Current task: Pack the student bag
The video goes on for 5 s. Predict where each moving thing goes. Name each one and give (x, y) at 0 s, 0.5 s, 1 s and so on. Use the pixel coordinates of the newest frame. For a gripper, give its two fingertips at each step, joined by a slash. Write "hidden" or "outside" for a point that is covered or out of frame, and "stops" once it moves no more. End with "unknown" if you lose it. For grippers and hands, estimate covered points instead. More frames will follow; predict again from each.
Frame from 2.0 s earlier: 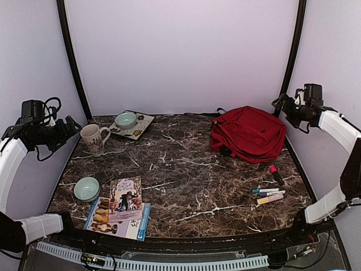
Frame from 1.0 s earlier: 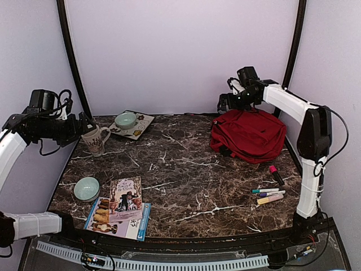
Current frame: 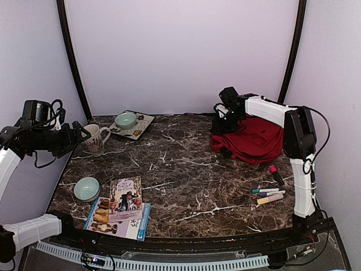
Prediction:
red backpack: (248, 138) (242, 142) (233, 147) (224, 151) (220, 153) stops
robot's left gripper: (75, 146)/(91, 135) (83, 145)/(94, 136) (84, 145)/(95, 136) (82, 143)/(93, 134) (97, 136)/(109, 128) (122, 131)/(137, 127) (138, 128)/(153, 125) (152, 138)/(166, 142) (162, 137)/(172, 144) (170, 149)/(177, 155) (177, 149)/(179, 151)
robot's right gripper: (212, 133)/(221, 133) (216, 138)/(217, 138) (195, 144)/(196, 143) (187, 144)/(187, 144) (184, 153)/(187, 152) (191, 134)/(203, 133) (205, 121)/(217, 124) (205, 127)/(216, 132) (218, 133)/(230, 136) (225, 137)/(237, 141) (227, 136)/(240, 139)

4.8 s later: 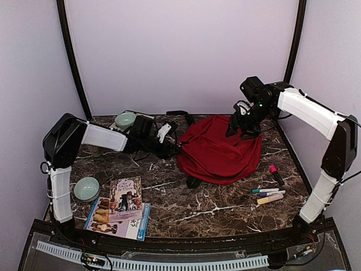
red backpack: (219, 150) (217, 153) (214, 155) stops
robot's left gripper: (174, 147)/(179, 152) (179, 152)/(179, 152) (175, 154)/(176, 154) (170, 155)/(170, 155) (168, 155)/(169, 155) (171, 162)/(171, 162) (171, 167)/(171, 167) (170, 165)/(170, 165) (178, 161)/(178, 161) (181, 172)/(181, 172) (174, 163)/(190, 170)
robot's right gripper: (226, 136)/(239, 139) (228, 138)/(241, 141) (219, 136)/(231, 139) (189, 134)/(200, 138) (176, 139)/(183, 146) (170, 149)/(173, 153) (173, 151)/(173, 151) (177, 147)/(177, 147) (185, 135)/(185, 135) (195, 138)/(200, 143) (211, 141)/(217, 144)

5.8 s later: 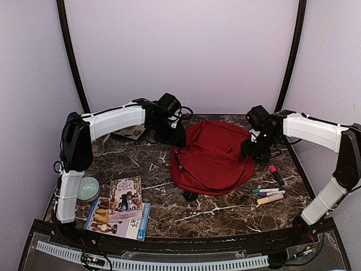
red backpack: (212, 157) (208, 155) (204, 153) (200, 151) (197, 153) (197, 153) (197, 153) (197, 153) (197, 153) (195, 154) (193, 154)
robot's left gripper: (169, 143)/(184, 146) (174, 152)/(179, 153) (170, 157)/(171, 158) (164, 158)/(165, 158) (161, 157)/(162, 157) (163, 157)/(164, 156) (164, 157)/(165, 157) (164, 157)/(165, 156) (163, 157)/(164, 156) (162, 154)/(163, 154) (158, 149)/(162, 148)
robot's right gripper: (240, 160)/(255, 162) (234, 163)/(245, 165) (221, 153)/(229, 154) (217, 147)/(227, 148) (203, 142)/(214, 145) (181, 168)/(192, 168) (179, 166)/(187, 166) (182, 165)/(182, 165) (193, 171)/(193, 171) (195, 165)/(196, 165) (195, 165)/(195, 165)

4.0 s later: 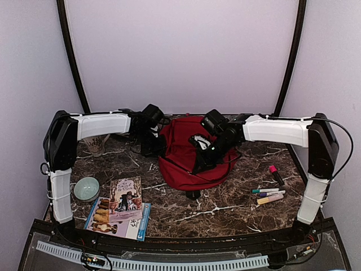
robot's left gripper: (163, 157)/(164, 156) (161, 154)/(162, 154) (158, 148)/(162, 147) (152, 136)/(159, 137) (156, 136)/(166, 141) (183, 151)/(189, 160) (190, 159)/(194, 168) (190, 168)/(190, 168) (184, 172)/(184, 173) (189, 149)/(198, 166) (199, 162)/(207, 176)
robot's right gripper: (194, 172)/(194, 172) (196, 165)/(196, 165) (195, 164)/(195, 164) (198, 161)/(198, 161) (203, 164)/(203, 164) (208, 164)/(208, 164) (209, 165)/(209, 165) (210, 165)/(210, 165) (224, 167)/(224, 167) (224, 168)/(224, 168) (225, 170)/(225, 170)

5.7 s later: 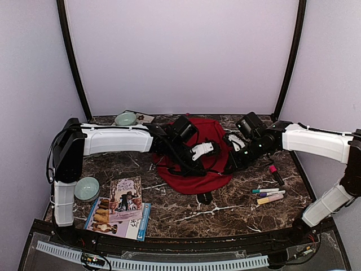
red backpack: (193, 156) (194, 156) (194, 157) (194, 157) (195, 157) (195, 157) (195, 157) (195, 157) (201, 158) stops
robot's left gripper: (204, 174)/(204, 174) (197, 173)/(198, 174) (196, 163)/(205, 181) (201, 151)/(214, 168) (216, 161)/(223, 178) (219, 175)/(221, 179) (218, 176)/(219, 176) (220, 173)/(220, 174) (233, 162)/(234, 163) (232, 153)/(244, 161) (182, 134)/(202, 147)
robot's right gripper: (225, 170)/(226, 170) (239, 170)/(239, 170) (239, 172)/(239, 172) (239, 172)/(239, 172) (238, 171)/(238, 171) (237, 166)/(237, 166) (235, 154)/(236, 154) (237, 152)/(237, 152) (248, 142)/(256, 143) (259, 148)/(269, 151) (254, 149)/(263, 152)

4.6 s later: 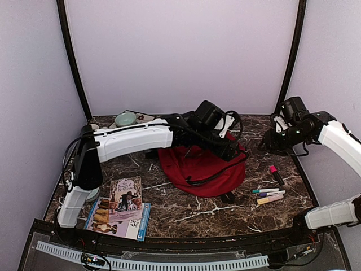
robot's left gripper: (223, 144)/(239, 154) (170, 143)/(190, 156) (195, 157)/(210, 169) (217, 167)/(224, 173) (218, 164)/(218, 164) (208, 155)/(208, 155) (196, 139)/(197, 140) (202, 134)/(202, 134) (201, 129)/(201, 129) (189, 144)/(189, 144) (177, 135)/(193, 135)
robot's right gripper: (258, 148)/(268, 151) (252, 148)/(261, 152) (249, 156)/(258, 160) (253, 159)/(261, 164) (251, 162)/(259, 166) (249, 161)/(257, 166) (235, 160)/(240, 163) (225, 166)/(229, 169) (219, 155)/(222, 158) (226, 155)/(230, 157) (233, 160)/(238, 162)

